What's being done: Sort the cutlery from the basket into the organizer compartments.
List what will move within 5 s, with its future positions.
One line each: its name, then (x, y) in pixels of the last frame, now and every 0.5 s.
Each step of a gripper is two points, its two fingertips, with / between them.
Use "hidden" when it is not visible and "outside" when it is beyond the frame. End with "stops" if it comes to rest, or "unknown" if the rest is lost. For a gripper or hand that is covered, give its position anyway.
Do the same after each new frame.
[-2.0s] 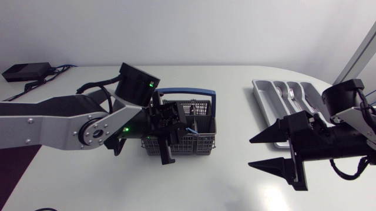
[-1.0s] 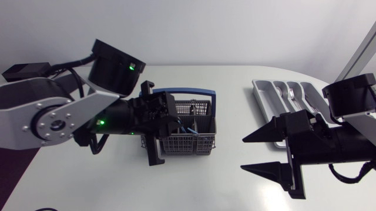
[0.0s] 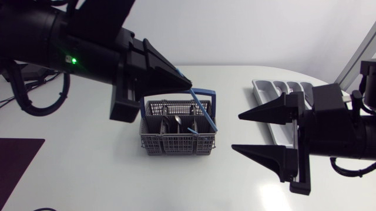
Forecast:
blue chopstick: (197, 100) (217, 124) (221, 124) (230, 129) (255, 119) (279, 109) (282, 109) (277, 116) hidden hidden hidden
robot's left gripper: (191, 94)/(191, 94) (213, 118)/(213, 118) (214, 114)/(215, 115) (197, 75)/(210, 92) (169, 76)/(184, 99) (171, 108)/(180, 137) (177, 114)/(186, 143) (186, 121)/(194, 147) (190, 128)/(194, 143) (194, 131)/(196, 139) (193, 133)/(194, 135)
robot's right gripper: (229, 148)/(237, 117) (214, 144)/(220, 121) (213, 138)/(214, 136) (222, 141)/(222, 141) (260, 123)/(260, 123) (277, 112)/(277, 112) (277, 113)/(278, 113) (272, 119)/(272, 119) (268, 118)/(281, 118) (266, 116)/(283, 115) (262, 117)/(279, 114)

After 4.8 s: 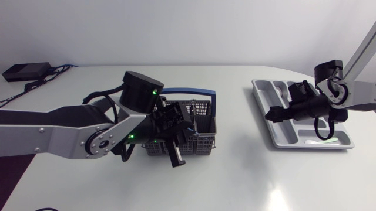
blue chopstick: (197, 134) (196, 128) (192, 108) (200, 107) (215, 128) (219, 132) (222, 134) (243, 129) (275, 118) (278, 115) (278, 119)
robot's left gripper: (193, 131)/(194, 137) (194, 129)/(194, 130) (190, 106)/(190, 106) (189, 97)/(189, 97) (204, 117)/(204, 117) (208, 119)/(208, 119) (208, 117)/(208, 117) (175, 62)/(189, 73) (150, 84)/(162, 109) (149, 95)/(157, 124) (156, 106)/(158, 130)
robot's right gripper: (264, 118)/(281, 117) (255, 119)/(273, 114) (241, 125)/(256, 111) (225, 138)/(238, 112) (216, 142)/(224, 121) (213, 140)/(217, 129) (214, 136)/(214, 135) (239, 132)/(239, 131) (274, 116)/(274, 116) (278, 113)/(278, 113) (275, 119)/(277, 119)

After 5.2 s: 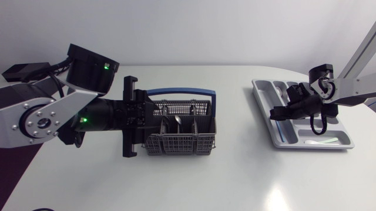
robot's left gripper: (159, 114)/(158, 132) (165, 122)/(163, 132) (168, 118)/(167, 125) (167, 115)/(166, 121) (166, 122)/(165, 125) (165, 116)/(162, 123) (163, 113)/(159, 121) (162, 116)/(158, 124) (164, 117)/(160, 124) (166, 117)/(163, 124) (168, 123)/(164, 131)
robot's right gripper: (269, 119)/(279, 119) (258, 110)/(276, 106) (235, 121)/(253, 109) (235, 121)/(253, 109) (235, 126)/(253, 113) (235, 128)/(253, 114) stops

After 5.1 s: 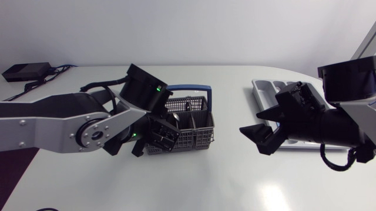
small metal spoon: hidden hidden (180, 98) (199, 108) (222, 120) (237, 128) (243, 130) (262, 132) (284, 133) (304, 133) (325, 132)
robot's left gripper: (169, 122)/(165, 129) (164, 98)/(161, 107) (159, 79)/(159, 79) (196, 108)/(196, 108) (218, 122)/(218, 122) (221, 120)/(221, 120) (222, 120)/(222, 120) (198, 74)/(210, 99) (182, 75)/(191, 101) (178, 83)/(185, 108) (179, 85)/(186, 112)
robot's right gripper: (239, 131)/(257, 117) (236, 134)/(254, 117) (234, 133)/(252, 113) (230, 136)/(246, 115) (227, 135)/(236, 121) (230, 135)/(231, 133) (232, 140)/(233, 140) (257, 138)/(257, 138) (288, 136)/(288, 136) (312, 139)/(312, 139) (320, 138)/(320, 138)

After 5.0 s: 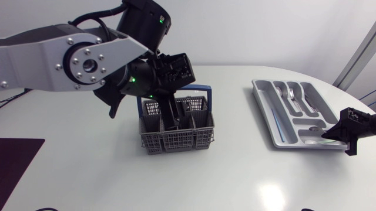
small metal spoon: (325, 132) (320, 137) (318, 140) (318, 140) (318, 140) hidden hidden hidden hidden hidden hidden
small metal spoon: (177, 125) hidden hidden hidden hidden hidden hidden hidden hidden hidden (203, 101)
robot's left gripper: (179, 85)/(186, 112) (181, 85)/(187, 112) (178, 88)/(181, 117) (173, 110)/(168, 133) (175, 108)/(170, 124) (178, 108)/(173, 121) (180, 109)/(175, 122) (182, 111)/(177, 124) (183, 112)/(178, 125) (183, 110)/(177, 124) (178, 97)/(178, 97)
robot's right gripper: (320, 138)/(320, 138) (319, 138)/(319, 138) (322, 139)/(323, 130) (311, 148)/(312, 130) (284, 161)/(285, 139) (269, 170)/(271, 146) (267, 172)/(268, 148) (266, 174)/(268, 150) (267, 173)/(269, 149) (266, 176)/(269, 149) (262, 170)/(269, 139)

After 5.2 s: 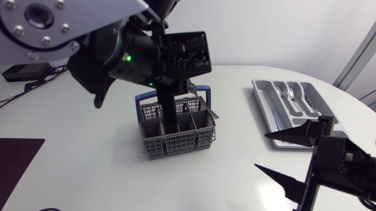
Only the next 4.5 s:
small metal spoon: (203, 101) (222, 118) (239, 131) (241, 134) (241, 134) (242, 138) (266, 138) (294, 137) (315, 135) (321, 136)
robot's left gripper: (188, 89)/(188, 89) (208, 114)/(208, 114) (217, 121)/(217, 121) (218, 124)/(218, 124) (217, 124)/(218, 125) (210, 104)/(226, 127) (185, 67)/(208, 86) (155, 56)/(179, 71) (141, 60)/(165, 74) (128, 65)/(152, 80)
robot's right gripper: (253, 167)/(265, 136) (244, 149)/(257, 123) (229, 140)/(238, 124) (226, 131)/(229, 124) (227, 129)/(227, 129) (230, 136)/(230, 135) (256, 142)/(256, 142) (287, 138)/(287, 138) (311, 137)/(311, 136) (315, 136)/(315, 136)

